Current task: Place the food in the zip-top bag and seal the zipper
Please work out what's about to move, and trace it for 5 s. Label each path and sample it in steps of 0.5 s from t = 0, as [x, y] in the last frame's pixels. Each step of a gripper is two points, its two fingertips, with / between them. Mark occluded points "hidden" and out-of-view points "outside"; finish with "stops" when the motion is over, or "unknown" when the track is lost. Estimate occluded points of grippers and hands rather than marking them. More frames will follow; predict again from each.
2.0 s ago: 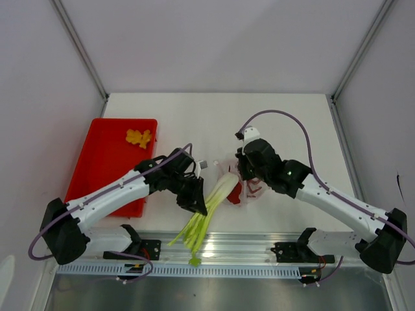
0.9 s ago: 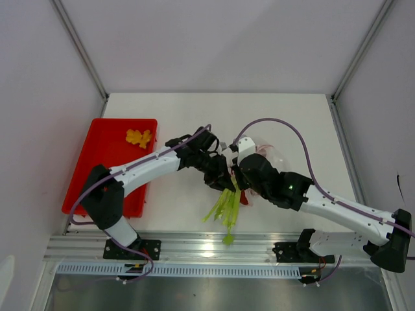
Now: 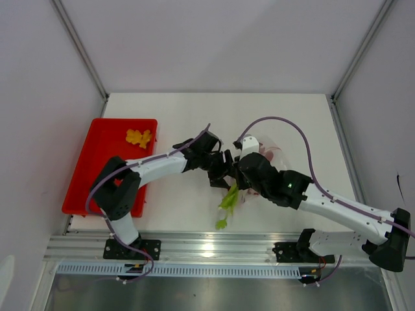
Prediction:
celery bunch: [243, 181] [242, 182] [244, 183] [244, 181] [244, 180] [245, 181] [244, 182] [245, 181] [247, 175] [254, 171] [256, 174]
clear zip-top bag: [255, 171] [258, 169] [257, 171] [257, 171] [257, 171] [255, 171] [254, 171] [253, 171] [249, 164] [245, 160] [253, 161]
red toy lobster: [257, 174] [257, 174] [257, 174] [257, 174] [257, 175] [257, 178] [256, 180] [254, 180] [248, 179] [241, 178] [247, 175]
robot's left gripper: [230, 187]/[242, 181] [226, 198]/[239, 195] [225, 206]/[233, 205] [233, 201]/[233, 201] [244, 179]/[246, 178] [217, 189]/[230, 186] [216, 193]/[228, 191] [227, 188]/[233, 187] [230, 187]/[230, 187] [236, 156]/[236, 156] [232, 162]/[232, 162]
robot's right gripper: [235, 174]/[235, 174] [236, 172]/[236, 172] [236, 173]/[236, 173] [235, 175]/[235, 175] [237, 173]/[237, 173] [242, 171]/[242, 171] [242, 170]/[242, 170] [241, 171]/[241, 171] [243, 167]/[243, 167] [262, 135]/[262, 135] [270, 128]/[270, 128]

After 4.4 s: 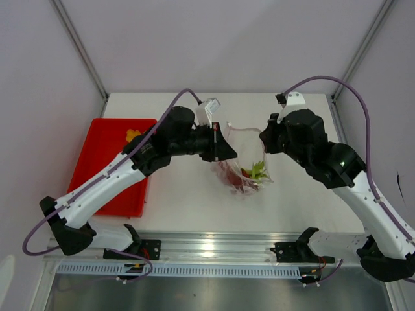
celery bunch: [254, 171] [256, 174] [257, 177] [260, 181] [260, 183] [257, 182] stops
clear zip-top bag: [244, 159] [252, 161] [256, 165] [257, 172] [257, 177] [253, 176] stops
red toy lobster: [241, 178] [247, 176] [251, 177] [254, 181] [255, 184] [253, 183] stops
robot's left gripper: [236, 155]/[236, 155] [232, 162]/[232, 162] [250, 150]/[250, 150] [234, 176]/[234, 176] [228, 175]/[231, 175] [190, 150]/[210, 149] [143, 155]/[156, 140] [133, 154]/[139, 138] [133, 152]/[136, 138] [139, 152]/[144, 140] [139, 147]/[144, 137]
robot's right gripper: [261, 134]/[261, 134] [269, 127]/[269, 127] [285, 122]/[285, 122] [261, 161]/[261, 161] [252, 157]/[252, 157] [250, 157]/[250, 157] [248, 158]/[248, 158] stops

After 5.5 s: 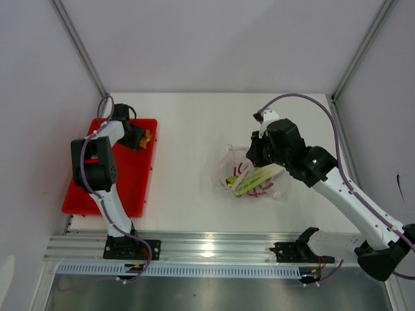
robot's left gripper: [141, 147]/[145, 139] [142, 145]/[145, 139] [140, 151]/[142, 146] [134, 150]/[134, 150] [136, 151]/[143, 138] [142, 152]/[147, 138] [143, 149]/[146, 137] [143, 147]/[145, 141] [144, 145]/[144, 145] [141, 151]/[141, 151] [141, 148]/[141, 148]

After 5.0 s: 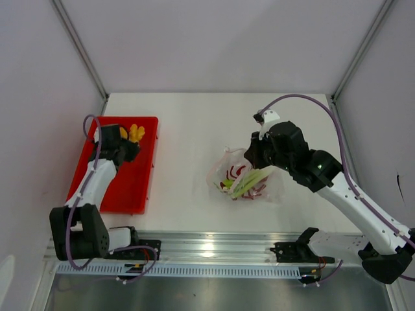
celery bunch: [249, 181] [248, 177] [248, 176] [246, 178] [244, 176] [247, 175] [248, 175] [239, 177] [242, 179] [240, 179] [239, 179]
clear zip-top bag: [246, 175] [244, 172] [247, 171] [248, 172] [247, 172] [250, 172] [251, 172] [240, 170] [241, 174] [238, 175] [237, 175]
yellow ginger root: [132, 134] [185, 148] [203, 170] [209, 164] [218, 165] [226, 170] [236, 175] [229, 167] [231, 171] stops
robot's left gripper: [140, 149]/[140, 149] [185, 168]/[185, 168] [197, 190]/[197, 190] [197, 181]/[197, 181] [205, 183]/[205, 183] [213, 187]/[213, 187] [208, 184]/[228, 193] [170, 175]/[192, 174] [131, 171]/[151, 156] [99, 190]/[111, 172] [99, 191]/[113, 174]
robot's right gripper: [245, 155]/[245, 155] [240, 152]/[240, 152] [239, 152]/[239, 152] [235, 155]/[235, 155] [233, 150]/[233, 150] [233, 150]/[233, 150] [233, 150]/[233, 150] [236, 153]/[236, 153] [233, 156]/[233, 156] [226, 160]/[226, 160] [220, 159]/[220, 159]

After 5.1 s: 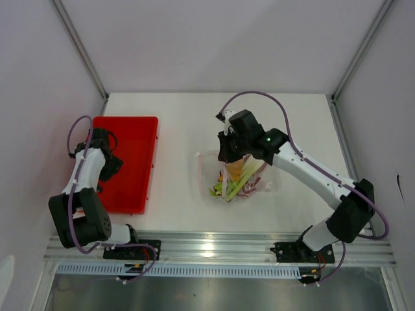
celery bunch: [239, 179] [240, 173] [241, 169] [241, 168] stops
clear zip-top bag: [237, 175] [236, 171] [237, 167] stops
red toy lobster: [241, 183] [242, 179] [243, 175] stops
yellow ginger root: [233, 170] [235, 166] [236, 162] stops
robot's left gripper: [100, 191]/[114, 174] [99, 189]/[112, 175] [79, 189]/[96, 174] [84, 187]/[103, 177] [81, 187]/[102, 179] [85, 183]/[103, 178] [89, 181]/[105, 176] [87, 187]/[104, 176] [94, 200]/[108, 187] [88, 197]/[102, 183] [78, 202]/[92, 189]
robot's right gripper: [219, 158]/[219, 158] [221, 149]/[221, 149] [228, 144]/[228, 144] [230, 142]/[230, 142] [230, 142]/[230, 142] [230, 144]/[230, 144] [230, 142]/[230, 142] stops

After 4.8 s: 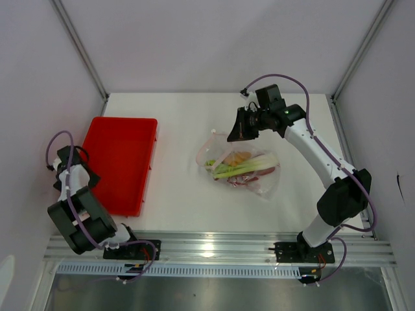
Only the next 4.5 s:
celery bunch: [243, 166] [243, 166] [243, 166] [242, 166] [242, 167] [240, 173] [231, 176] [225, 170] [221, 172] [219, 170]
clear zip-top bag: [239, 164] [239, 164] [239, 164] [239, 164] [238, 165] [236, 170] [232, 173] [230, 165] [227, 165] [223, 161]
red toy lobster: [245, 174] [245, 174] [245, 174] [245, 174] [244, 175] [242, 178] [232, 182] [225, 176] [223, 177] [220, 174]
yellow ginger root: [237, 159] [237, 159] [237, 159] [237, 159] [236, 161] [233, 167] [225, 170] [221, 161] [218, 165] [217, 162]
red chili pepper: hidden hidden [105, 196] [105, 188] [113, 154] [155, 145] [188, 147] [202, 147] [212, 159] [212, 157]
robot's left gripper: [79, 202]/[92, 188] [82, 204]/[96, 194] [96, 194]/[100, 192] [99, 191]/[102, 190] [105, 145]/[108, 143] [155, 130]/[158, 129] [186, 143]/[190, 143] [196, 141]/[199, 140] [209, 153]/[212, 153] [195, 156]/[215, 155]
robot's right gripper: [228, 140]/[228, 140] [228, 140]/[228, 140] [228, 140]/[228, 140] [228, 140]/[228, 140] [226, 142]/[226, 142] [221, 158]/[221, 158] [212, 158]/[212, 158] [217, 137]/[217, 137] [214, 132]/[214, 132] [215, 133]/[215, 133]

